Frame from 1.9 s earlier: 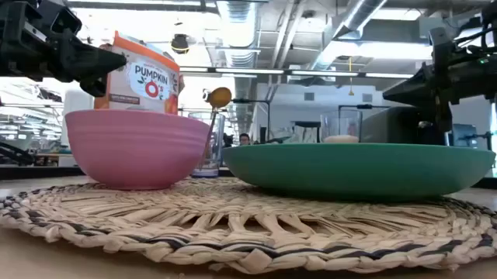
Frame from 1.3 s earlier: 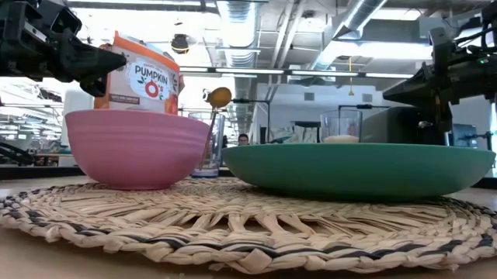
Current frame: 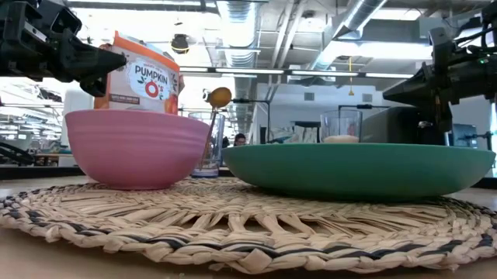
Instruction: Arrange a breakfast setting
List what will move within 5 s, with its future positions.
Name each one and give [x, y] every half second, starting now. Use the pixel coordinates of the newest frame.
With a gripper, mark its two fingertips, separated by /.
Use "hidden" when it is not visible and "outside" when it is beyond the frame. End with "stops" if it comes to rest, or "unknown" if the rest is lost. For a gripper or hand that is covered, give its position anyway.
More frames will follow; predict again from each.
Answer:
robot's left gripper: [124, 62]/[124, 62] [124, 63]/[124, 63] [124, 63]/[124, 63] [124, 63]/[124, 63] [125, 53]/[125, 53] [121, 40]/[121, 40] [132, 13]/[132, 13] outside outside [137, 22]/[147, 21] [137, 50]/[145, 49]

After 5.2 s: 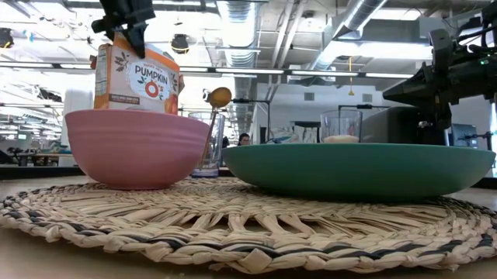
Pumpkin O's cereal box: [136, 109] [138, 110] [137, 104] [132, 87] [135, 59] [161, 24] [190, 7] [204, 0] [218, 0] [234, 0] [243, 0]
robot's left gripper: [134, 60]/[142, 60] [131, 83]/[138, 83] [133, 86]/[133, 86] [123, 63]/[123, 63] [126, 24]/[126, 24] outside outside outside outside outside outside
robot's right gripper: [383, 97]/[383, 98] [383, 98]/[383, 99] [383, 98]/[383, 99] [383, 98]/[383, 99] [383, 96]/[383, 97] [382, 95]/[383, 96] [382, 81]/[382, 83] [382, 80]/[382, 82] [381, 84]/[380, 85] [375, 74]/[373, 87] [363, 60]/[361, 84]

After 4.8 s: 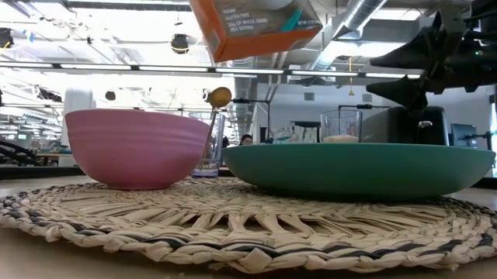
robot's right gripper: [368, 62]/[364, 87] [362, 65]/[361, 88] [348, 72]/[348, 96] [332, 45]/[325, 73] [299, 30]/[287, 57] [296, 4]/[280, 33] outside/[282, 23] outside/[278, 23] outside/[275, 24] outside/[272, 12] outside/[273, 11]

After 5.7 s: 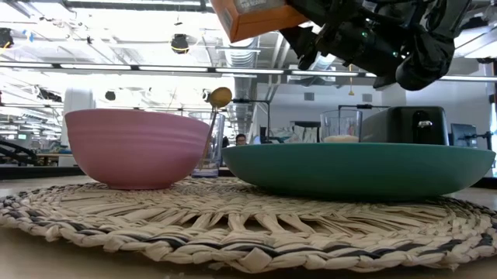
Pumpkin O's cereal box: [245, 0] [244, 0] [242, 0] [240, 0] [240, 0] [243, 0] [255, 0] [266, 4] [271, 21] [273, 36] [272, 35]
robot's right gripper: outside/[275, 22] outside/[275, 23] outside/[273, 15] outside/[274, 11] outside/[288, 20] outside/[306, 9] outside/[327, 21] [361, 10]/[342, 37] [380, 39]/[363, 63] [381, 37]/[364, 61] [379, 32]/[362, 57]

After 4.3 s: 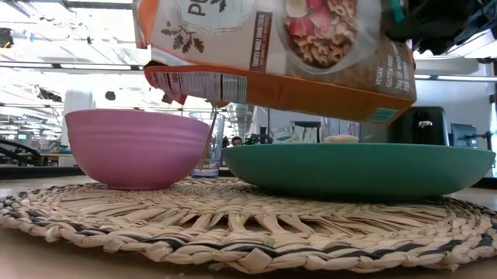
Pumpkin O's cereal box: [273, 36] [272, 35] [271, 35] [268, 34] [264, 32] [259, 29] [259, 30] [259, 31] [256, 25] [260, 32] [261, 34]
robot's right gripper: [383, 37]/[365, 61] [379, 32]/[362, 56] [380, 37]/[363, 61] [379, 30]/[363, 53] [375, 12]/[359, 37] [364, 4]/[350, 29] [366, 7]/[351, 31] [366, 8]/[352, 31] [367, 9]/[353, 32] [367, 12]/[353, 34] [364, 8]/[350, 32]

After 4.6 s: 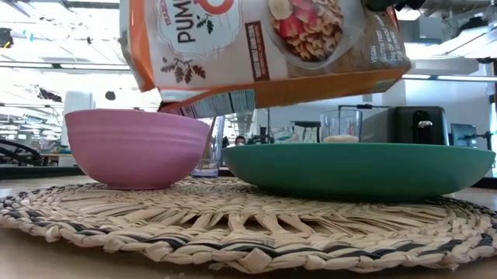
Pumpkin O's cereal box: [261, 34] [262, 33] [262, 33] [257, 28] [256, 40] [272, 8] [271, 0] hidden hidden hidden hidden
robot's right gripper: [366, 11]/[352, 33] [365, 10]/[351, 33] [364, 7]/[349, 31] [363, 9]/[349, 32] [364, 19]/[349, 42] outside/[360, 25] [377, 3]/[360, 29] outside/[356, 18] outside outside outside

